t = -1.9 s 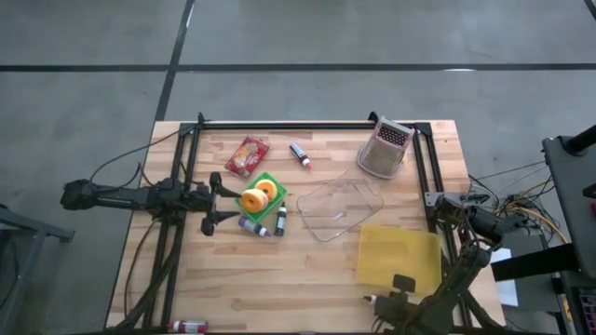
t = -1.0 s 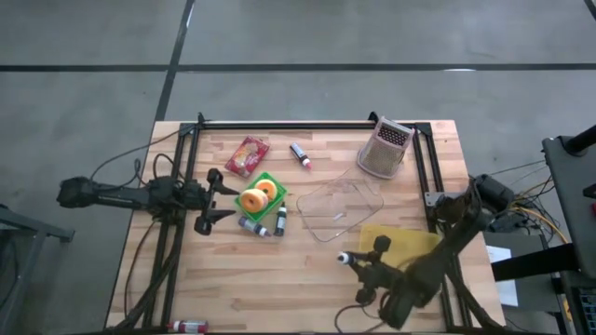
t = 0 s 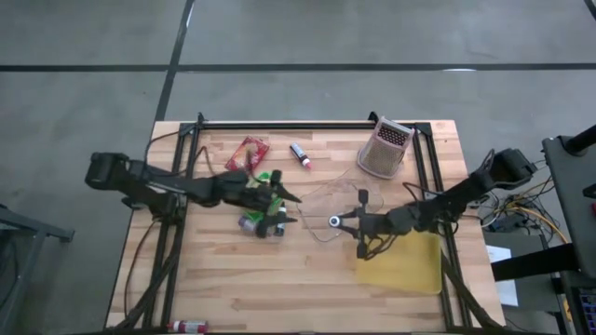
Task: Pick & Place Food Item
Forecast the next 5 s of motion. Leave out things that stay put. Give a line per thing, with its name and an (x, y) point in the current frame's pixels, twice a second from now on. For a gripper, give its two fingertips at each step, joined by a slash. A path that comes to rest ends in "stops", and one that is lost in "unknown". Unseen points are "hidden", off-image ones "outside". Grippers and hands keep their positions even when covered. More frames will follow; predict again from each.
dark food coloring bottle: (335, 221) (336, 216) (336, 211) (336, 209) (335, 209) (335, 208) (335, 208) (335, 208) (332, 208) (327, 207) (323, 206)
robot's left gripper: (302, 203)/(298, 221) (324, 205)/(319, 223) (332, 203)/(327, 221) (338, 199)/(333, 217) (343, 196)/(339, 214) (344, 196)/(339, 213) (342, 204)/(339, 212) (342, 204)/(339, 212) (339, 204)/(336, 211) (334, 205)/(332, 213) (330, 201)/(328, 208)
robot's right gripper: (331, 223)/(331, 218) (332, 214)/(332, 210) (331, 212)/(332, 207) (331, 211)/(331, 206) (330, 211)/(331, 207) (330, 212)/(331, 207) (330, 211)/(331, 207) (330, 212)/(331, 207) (330, 215)/(331, 201) (331, 219)/(333, 203) (343, 216)/(344, 200)

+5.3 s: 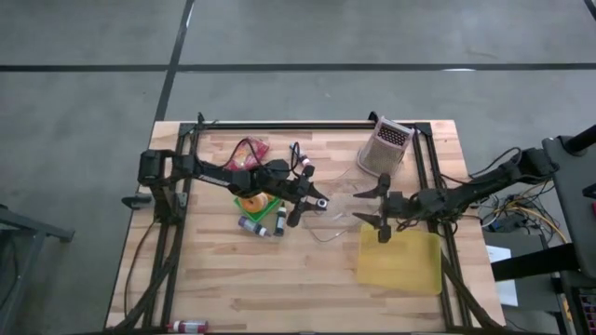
dark food coloring bottle: (320, 206) (324, 209) (325, 205) (326, 205) (331, 199) (339, 199) (341, 201) (340, 205) (339, 210) stops
robot's left gripper: (328, 202)/(326, 209) (331, 203)/(330, 210) (331, 199)/(331, 206) (332, 198)/(332, 204) (337, 191)/(338, 198) (345, 190)/(346, 196) (348, 193)/(349, 199) (346, 194)/(348, 200) (347, 198)/(349, 208) stops

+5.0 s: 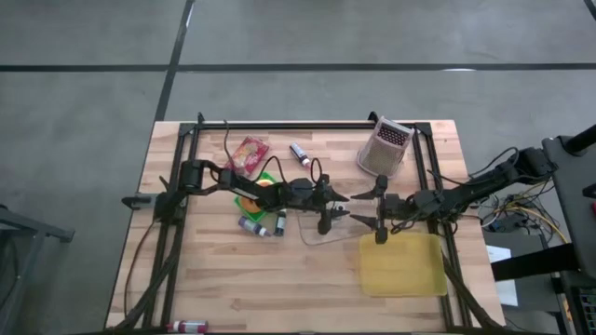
robot's left gripper: (349, 201)/(350, 212) (349, 199)/(350, 211) (351, 194)/(351, 208) (338, 183)/(338, 201) (286, 193)/(285, 210) (261, 215)/(256, 231) (268, 224)/(262, 240) (270, 232)/(263, 248) (266, 226)/(260, 242) (262, 221)/(258, 237) (260, 228)/(259, 236)

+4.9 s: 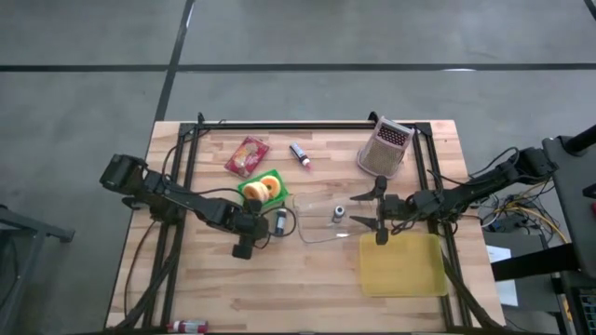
purple food coloring bottle: hidden hidden (270, 229) (282, 227) (295, 224) (304, 212) (309, 202) (315, 202) stops
robot's left gripper: (261, 227)/(258, 237) (265, 229)/(264, 237) (276, 231)/(275, 239) (280, 230)/(278, 238) (296, 227)/(294, 236) (309, 202)/(308, 212) (314, 199)/(313, 208) (320, 198)/(320, 206) stops
robot's right gripper: (349, 216)/(350, 200) (349, 216)/(350, 200) (349, 216)/(350, 200) (349, 216)/(350, 200) (349, 217)/(350, 200) (349, 218)/(349, 201) (334, 213)/(334, 195) (319, 214)/(320, 197) (319, 212)/(320, 196) (320, 208)/(320, 199) (320, 206)/(320, 200)

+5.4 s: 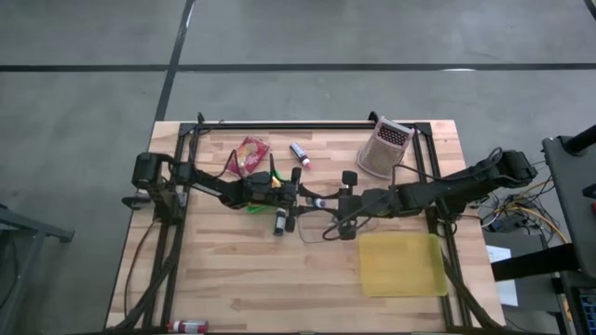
purple food coloring bottle: (317, 203) (317, 203) (320, 208) (321, 215) (320, 221) (315, 225) stops
robot's left gripper: (323, 200)/(322, 209) (323, 201)/(319, 221) (316, 198)/(309, 222) (287, 182)/(285, 207) (273, 176)/(273, 201) (273, 176)/(273, 201) (273, 176)/(273, 201) (273, 176)/(273, 201) (273, 177)/(273, 201) (266, 180)/(270, 201) (264, 205)/(268, 223)
robot's right gripper: (320, 205)/(321, 199) (321, 206)/(321, 199) (324, 209)/(324, 202) (325, 219)/(325, 213) (317, 226)/(317, 220) (314, 230)/(313, 224) (315, 228)/(315, 222) (315, 228)/(315, 214) (311, 218)/(312, 203) (313, 225)/(314, 208) (319, 225)/(321, 208)

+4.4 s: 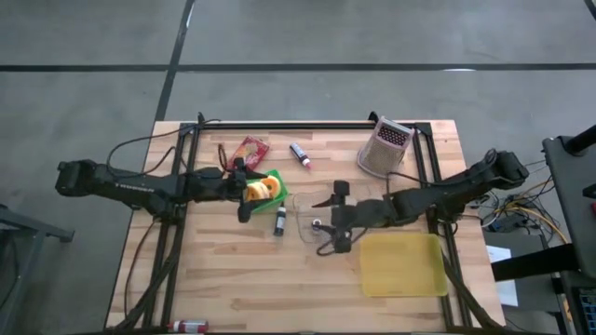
dark green food coloring bottle: (280, 221) (280, 221) (280, 221) hidden hidden (284, 216) (282, 216) (283, 213) (292, 222) (289, 230) (293, 226)
robot's left gripper: (268, 177)/(271, 199) (264, 199)/(267, 218) (270, 217)/(276, 231) (272, 219)/(283, 235) (276, 221)/(286, 236) (277, 223)/(282, 231) (275, 226)/(278, 232) (277, 222)/(280, 229) (287, 230)/(288, 238) (286, 234)/(286, 242) (292, 229)/(291, 237)
robot's right gripper: (312, 224)/(313, 207) (319, 225)/(320, 208) (323, 226)/(325, 209) (327, 231)/(328, 213) (329, 236)/(329, 219) (330, 236)/(330, 219) (330, 235)/(330, 219) (330, 236)/(331, 219) (328, 245)/(326, 228) (319, 229)/(316, 213) (309, 229)/(306, 214)

